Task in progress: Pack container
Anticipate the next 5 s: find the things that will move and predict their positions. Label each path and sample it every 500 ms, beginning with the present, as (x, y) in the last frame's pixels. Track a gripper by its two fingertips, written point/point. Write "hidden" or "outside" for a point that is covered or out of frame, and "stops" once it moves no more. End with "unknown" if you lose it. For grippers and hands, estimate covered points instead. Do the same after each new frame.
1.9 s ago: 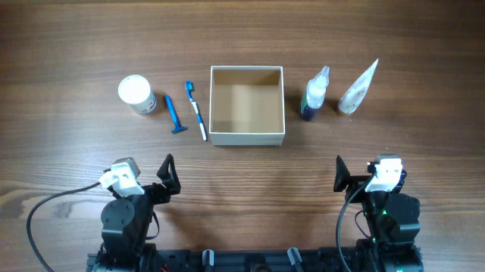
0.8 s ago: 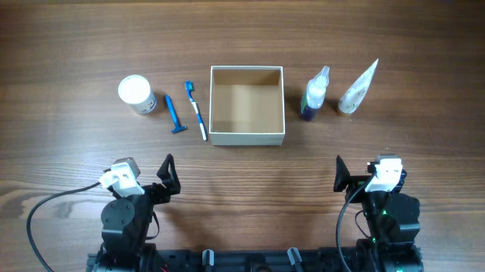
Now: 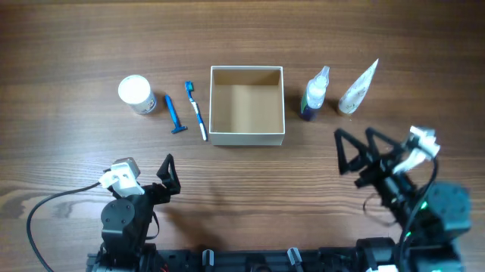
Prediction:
clear pump bottle with dark liquid: (314, 94) (314, 94) (314, 94) (306, 85) (275, 94) (276, 90) (277, 88) (277, 88) hidden hidden (277, 88)
white squeeze tube: (357, 90) (357, 90) (357, 90) (357, 90) (357, 90) (357, 90) (357, 90) (352, 91) (314, 100) (276, 110) (274, 109)
robot's right gripper: (338, 130)/(367, 130) (293, 84)/(331, 90) (303, 88)/(330, 94) (314, 96)/(326, 97) (258, 88)/(272, 86) (259, 80)/(297, 77) (362, 78)/(388, 90) (367, 83)/(368, 84) (290, 91)/(291, 91) (264, 89)/(294, 87) (363, 72)/(399, 96)

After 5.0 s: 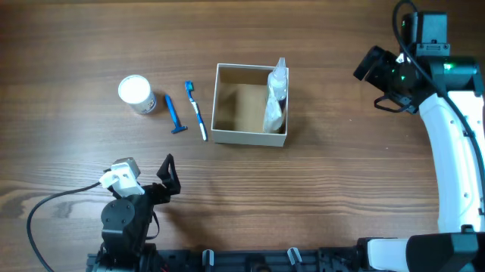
white round jar: (137, 94) (137, 94) (137, 94) (138, 94) (141, 94) hidden (252, 95) stops
blue razor: (174, 115) (174, 115) (174, 115) (174, 115) (174, 115) (174, 115) (174, 115) (174, 115) (171, 106) (218, 100) (231, 110)
robot's left gripper: (133, 163)/(169, 156) (100, 120)/(144, 104) (116, 88)/(152, 76) (116, 91)/(150, 78) (126, 94)/(152, 85) (225, 80)/(255, 85) (220, 74)/(257, 78) (158, 120)/(187, 112) (173, 120)/(173, 120) (234, 88)/(237, 88) (177, 79)/(206, 76)

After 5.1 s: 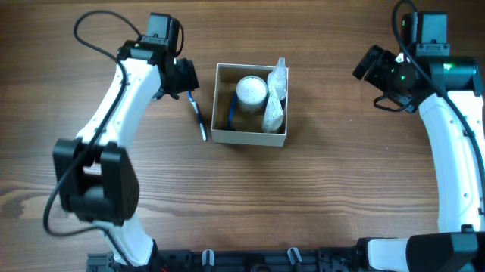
blue and white toothbrush: (196, 110) (189, 116) (192, 114) (193, 114) (185, 113) (217, 96) (224, 106) stops
robot's left gripper: (166, 88)/(192, 82) (187, 111)/(192, 110) (181, 86)/(197, 83) (184, 113)/(198, 109) (188, 117)/(188, 116) (226, 85)/(226, 85) (200, 94)/(238, 99) (131, 92)/(183, 89) (108, 141)/(149, 130) (130, 159)/(166, 153) (131, 162)/(167, 155)

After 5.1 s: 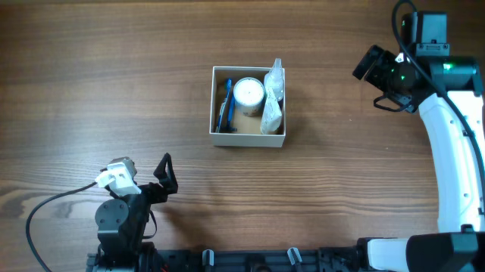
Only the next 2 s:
robot's right gripper: (362, 72)/(398, 95) (371, 121)/(420, 127) (342, 153)/(382, 155) stops

